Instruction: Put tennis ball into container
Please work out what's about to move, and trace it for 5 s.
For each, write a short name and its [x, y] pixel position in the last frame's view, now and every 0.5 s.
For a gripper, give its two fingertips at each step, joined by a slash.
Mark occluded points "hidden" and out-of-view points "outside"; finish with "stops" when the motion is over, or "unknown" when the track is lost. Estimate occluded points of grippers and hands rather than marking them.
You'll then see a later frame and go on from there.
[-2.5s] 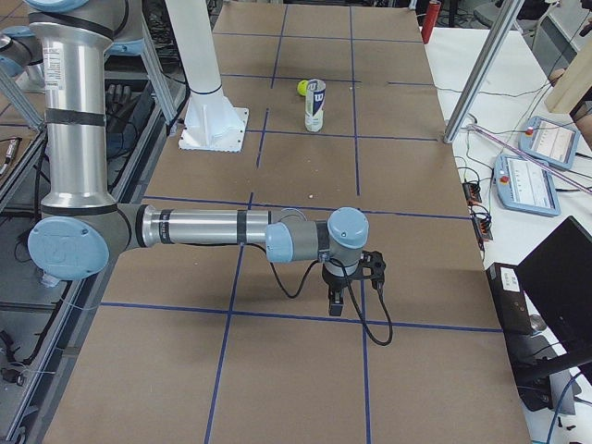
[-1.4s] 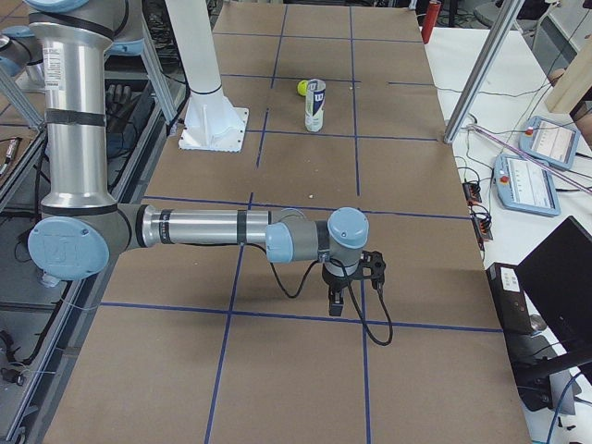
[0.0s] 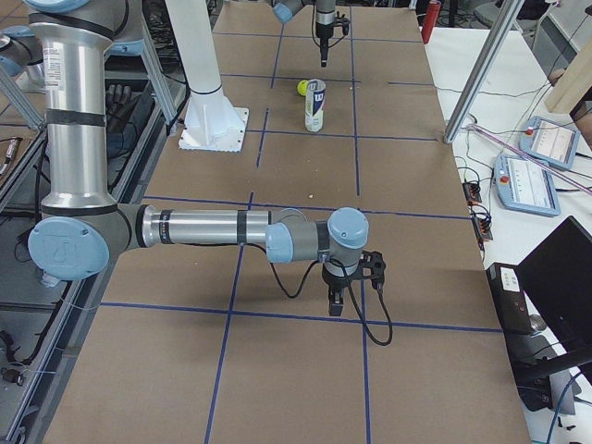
yellow tennis ball: [304, 88] [304, 88] [304, 88] [304, 88] [304, 88] [307, 79] [310, 66] [314, 56] [319, 48] [322, 45] [321, 56]
robot's left gripper: [319, 60]/[319, 70] [308, 74]/[309, 85] [307, 78]/[309, 90] [307, 82]/[308, 93] [304, 84]/[305, 95] [304, 84]/[305, 95] [304, 76]/[305, 83] [316, 41]/[317, 49] [322, 31]/[323, 38] [318, 54]/[320, 61] [316, 67]/[319, 75]

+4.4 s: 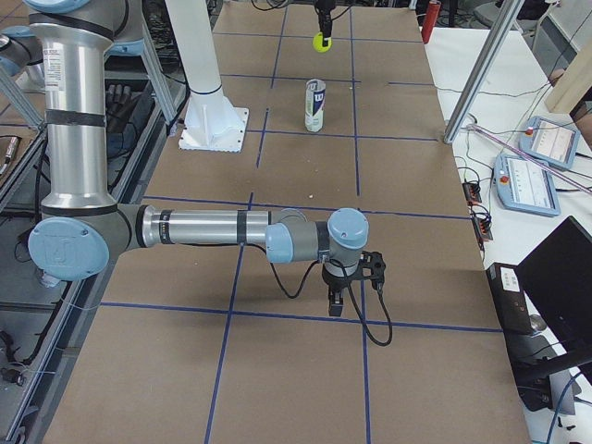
yellow tennis ball: [322, 43] [321, 53] [321, 63] [320, 73] [318, 81] [316, 88] stops
robot's left gripper: [320, 46]/[322, 53] [316, 66]/[319, 73] [318, 71]/[321, 78] [318, 71]/[321, 79] [318, 68]/[321, 78] [319, 58]/[320, 67] [348, 28]/[344, 38] [353, 1]/[349, 10] outside/[334, 1] outside/[328, 1] outside/[328, 1]

